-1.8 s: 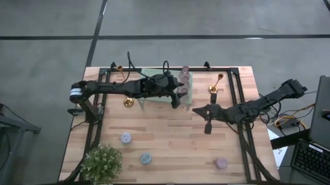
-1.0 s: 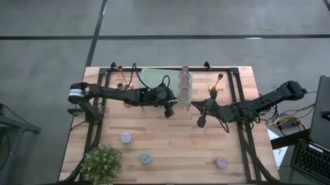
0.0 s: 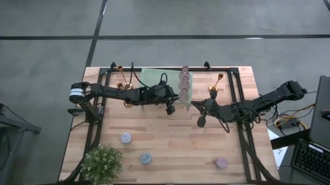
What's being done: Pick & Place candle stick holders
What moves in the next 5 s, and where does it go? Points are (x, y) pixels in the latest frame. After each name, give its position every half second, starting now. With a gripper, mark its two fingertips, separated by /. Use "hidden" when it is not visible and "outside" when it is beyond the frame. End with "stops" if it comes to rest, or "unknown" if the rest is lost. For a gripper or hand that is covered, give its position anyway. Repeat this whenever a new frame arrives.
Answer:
robot's left gripper: (178, 95)/(179, 97) (178, 96)/(179, 98) (179, 96)/(180, 97) (180, 104)/(180, 106) (177, 126)/(177, 128) (170, 131)/(170, 133) (158, 133)/(157, 136) (149, 144)/(149, 146) (148, 136)/(148, 139) (136, 110)/(137, 112) (124, 99)/(127, 101)
robot's right gripper: (191, 102)/(191, 102) (191, 102)/(191, 102) (191, 102)/(191, 102) (191, 102)/(191, 102) (191, 102)/(191, 102) (191, 102)/(191, 102) (191, 103)/(191, 102) (191, 103)/(191, 103) (189, 110)/(189, 110) (190, 115)/(190, 115) (190, 115)/(190, 115)

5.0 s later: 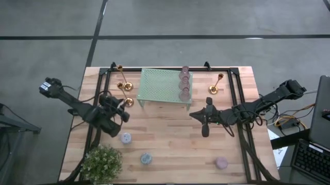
gold candlestick holder: (125, 95) (125, 95) (125, 95) (125, 95) (126, 95) (127, 94) (131, 89) (139, 82) (158, 73) (168, 66) (173, 63)
robot's left gripper: (124, 99)/(127, 101) (116, 91)/(124, 95) (118, 90)/(125, 93) (119, 87)/(126, 90) (123, 88)/(124, 88) (125, 88)/(125, 88) (127, 82)/(127, 82) (137, 75)/(138, 75) (157, 66)/(157, 66) (165, 56)/(166, 56) (173, 54)/(173, 55)

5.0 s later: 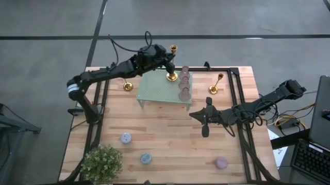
robot's left gripper: (173, 54)/(173, 55) (174, 55)/(174, 55) (174, 56)/(174, 56) (173, 58)/(174, 60) (166, 64)/(169, 68) (150, 73)/(153, 77) (130, 78)/(134, 81) (116, 77)/(121, 80) (118, 75)/(123, 77) (119, 71)/(124, 73) (123, 71)/(124, 72)

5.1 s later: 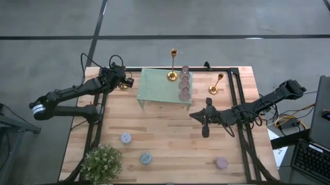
gold candlestick holder: (122, 77) (126, 73) (125, 71) (142, 73) (159, 76) (164, 76) (168, 76) (172, 76) stops
robot's left gripper: (123, 71)/(124, 71) (124, 68)/(124, 68) (122, 65)/(123, 65) (135, 69)/(135, 69) (156, 70)/(157, 70) (171, 71)/(171, 72) (170, 69)/(171, 69) (171, 69)/(172, 70) (172, 70)/(172, 71) (172, 71)/(172, 71) (171, 71)/(173, 74)

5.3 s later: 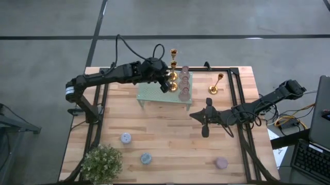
robot's left gripper: (167, 73)/(170, 76) (162, 81)/(164, 85) (157, 96)/(158, 100) (151, 111)/(151, 116) stops
robot's right gripper: (190, 115)/(190, 115) (191, 113)/(191, 113) (196, 108)/(196, 108) (209, 98)/(209, 98) (215, 93)/(215, 92) (214, 91)/(220, 90) (217, 86)/(224, 85) (218, 84)/(223, 83) (220, 83)/(220, 83) (217, 91)/(217, 91) (213, 92)/(217, 91)

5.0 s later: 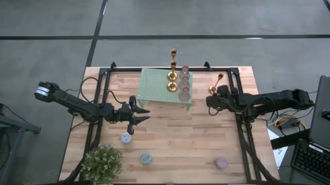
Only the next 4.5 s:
gold candlestick holder: (216, 84) (216, 84) (216, 84) (214, 85) (209, 89) (200, 102) (184, 113) (170, 103) (171, 97) (171, 93)
robot's right gripper: (213, 92)/(217, 91) (212, 85)/(219, 84) (213, 79)/(219, 78) (216, 79)/(216, 79) (209, 80)/(210, 80) (201, 96)/(201, 96) (183, 108)/(183, 107) (169, 99)/(169, 99) (169, 89)/(170, 88) (171, 86)/(172, 85)

